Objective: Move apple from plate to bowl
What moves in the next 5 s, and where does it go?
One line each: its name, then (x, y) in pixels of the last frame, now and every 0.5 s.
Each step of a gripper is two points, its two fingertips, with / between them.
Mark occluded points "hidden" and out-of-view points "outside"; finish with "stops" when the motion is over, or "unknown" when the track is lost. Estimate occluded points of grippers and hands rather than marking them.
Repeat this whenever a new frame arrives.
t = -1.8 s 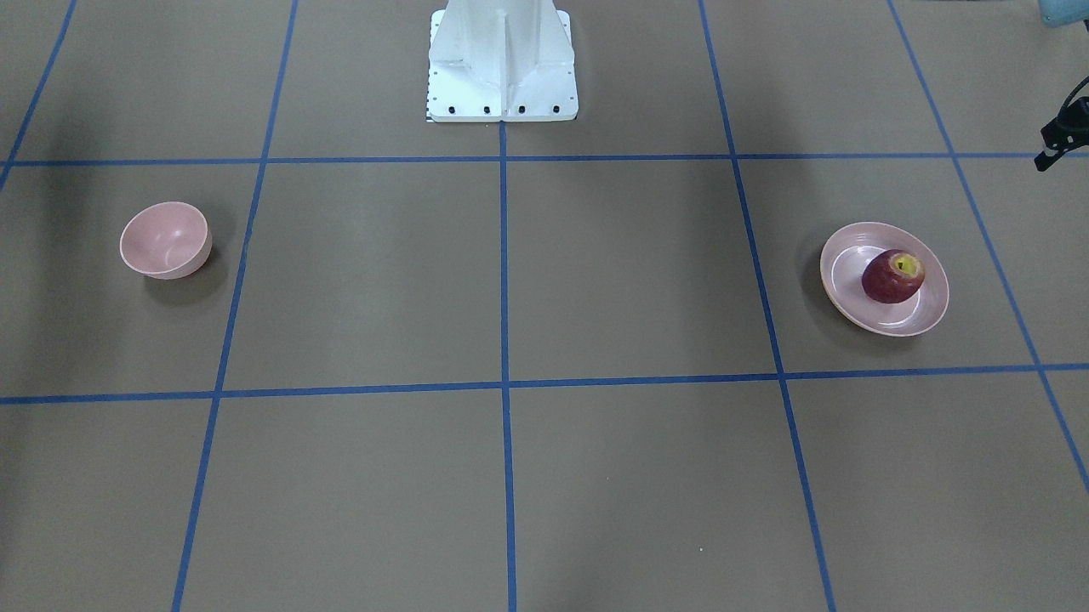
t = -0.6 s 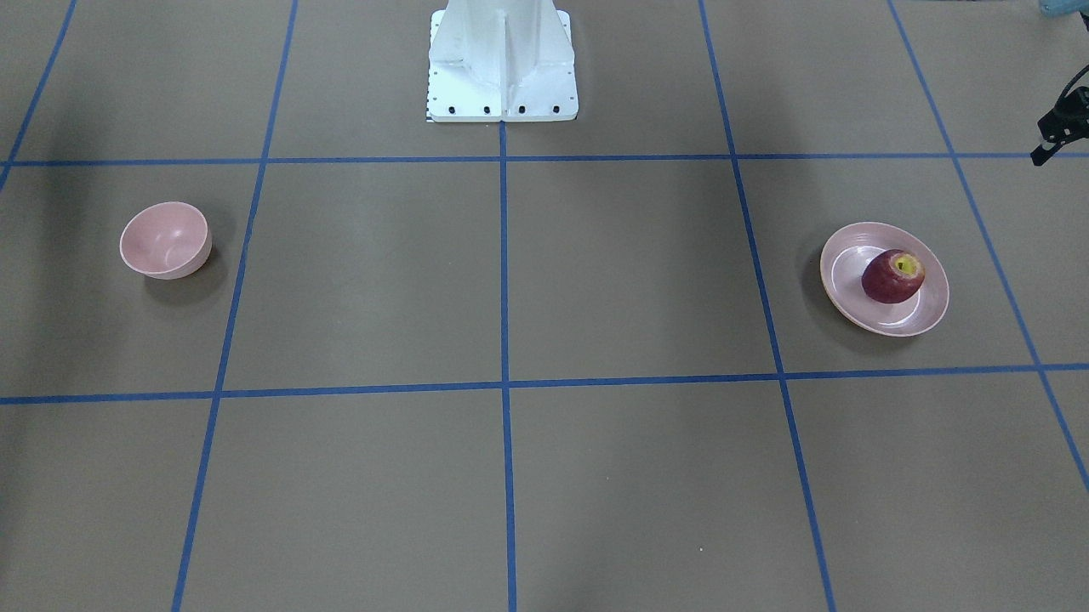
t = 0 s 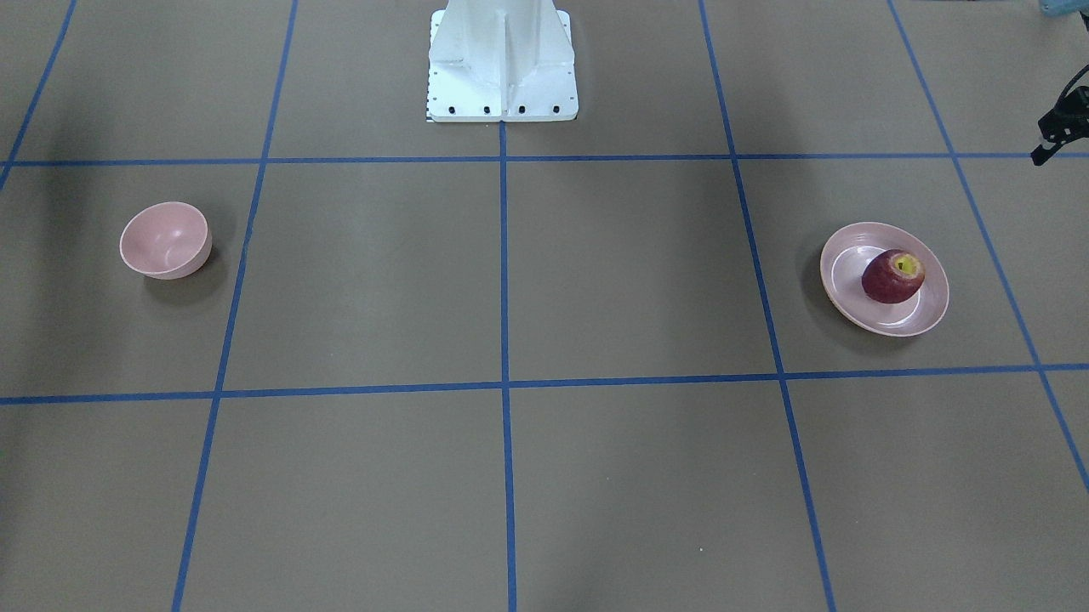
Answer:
small pink bowl: (165, 240) (165, 240) (165, 240) (165, 240) (165, 240) (165, 240) (165, 240) (167, 242) (169, 244) (212, 247) (290, 253)
robot's right gripper: outside outside outside outside outside outside (70, 245)/(8, 259) (141, 251)/(88, 265) (143, 255)/(122, 261) (139, 257)/(136, 258) (234, 262)/(231, 262)

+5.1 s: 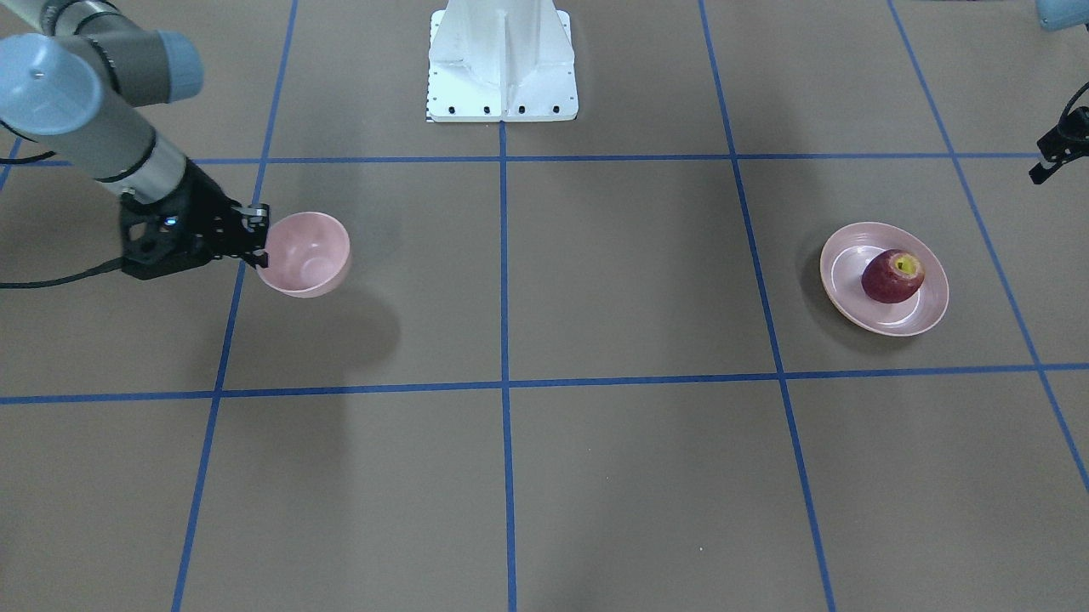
small pink bowl: (303, 253) (381, 287) (460, 322) (502, 341) stops
robot's left gripper: outside/(1036, 180) outside/(1036, 184) outside/(1036, 185) outside/(1036, 184) outside/(1033, 187) (1001, 219)/(941, 222) (980, 236)/(922, 239) (959, 257)/(902, 258) (946, 261)/(889, 261) (940, 266)/(882, 268) (933, 272)/(877, 273)
robot's right gripper: (266, 266)/(263, 267) (418, 314)/(416, 315) (462, 341)/(459, 341) (464, 343)/(460, 344) (484, 336)/(448, 339) (344, 284)/(277, 290) (271, 258)/(206, 263) (190, 259)/(125, 262) (96, 261)/(34, 256) (49, 246)/outside (46, 243)/outside

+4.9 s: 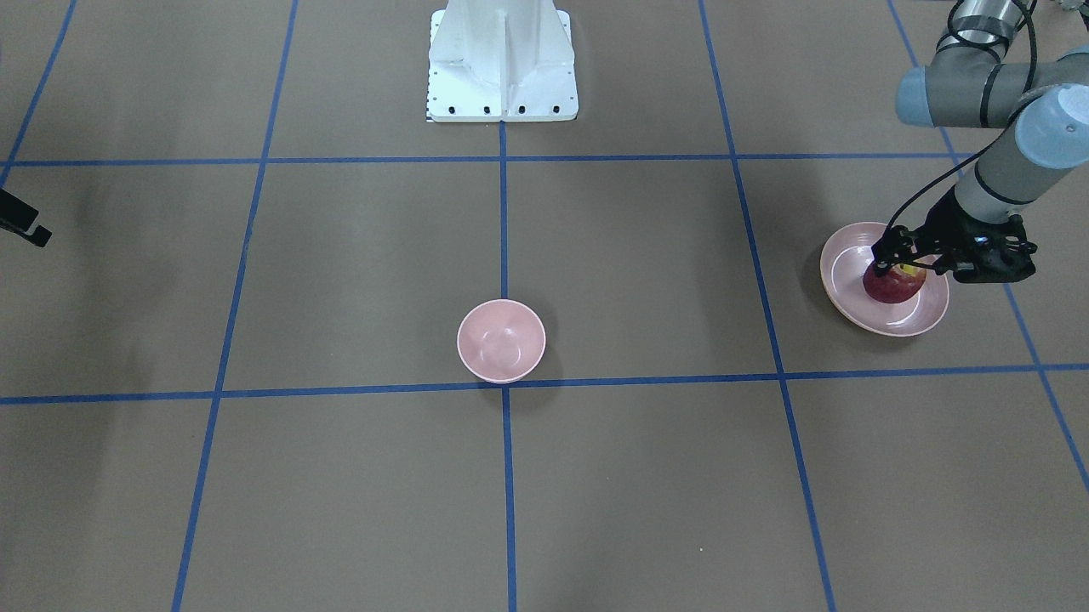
red apple: (893, 275) (893, 275) (883, 272) (849, 260) (755, 272) (625, 299) (504, 325) (502, 329) (501, 332) (497, 341) (493, 350)
robot's left gripper: (934, 272)/(878, 273) (924, 274)/(869, 275) (921, 275)/(869, 276) (893, 261)/(848, 260) (760, 239)/(711, 245) (599, 272)/(546, 281) (534, 313)/(480, 322) (525, 317)/(473, 325) (528, 322)/(476, 330) stops
robot's right gripper: (46, 244)/outside (47, 243)/outside (48, 241)/outside (50, 241)/outside (50, 243)/outside (43, 243)/outside (17, 238)/outside (7, 233)/outside outside stops

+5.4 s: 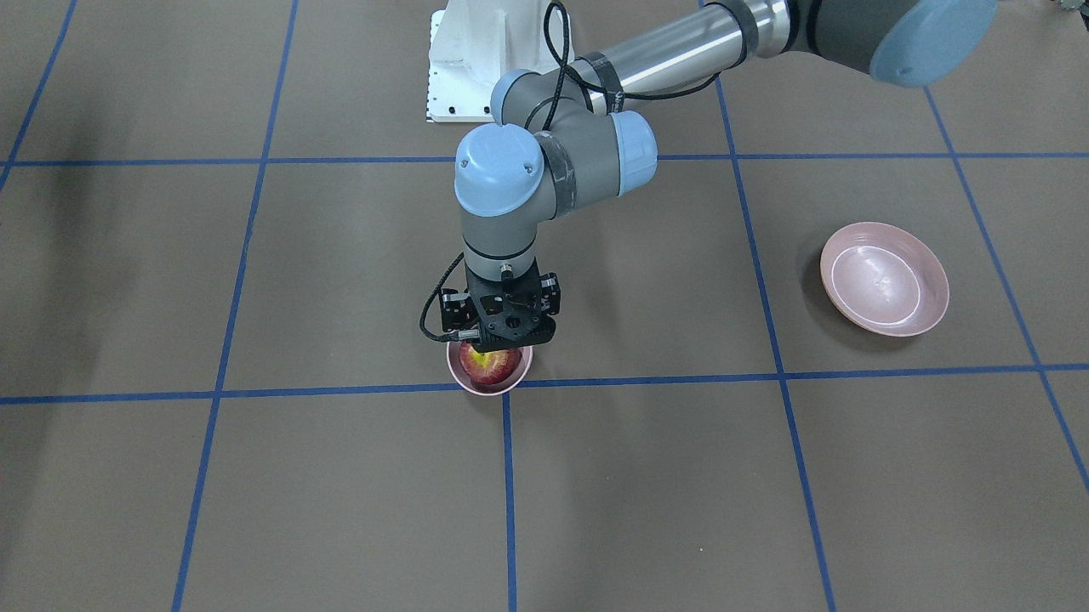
robot's left gripper: (531, 327)/(473, 335) (549, 305)/(485, 312) (660, 267)/(594, 269) (844, 241)/(775, 231) (1003, 211)/(932, 193) (1024, 198)/(956, 180) (1045, 191)/(974, 177) (1058, 194)/(990, 185) (1062, 200)/(995, 196) (1065, 207)/(999, 205) (1068, 221)/(1003, 218)

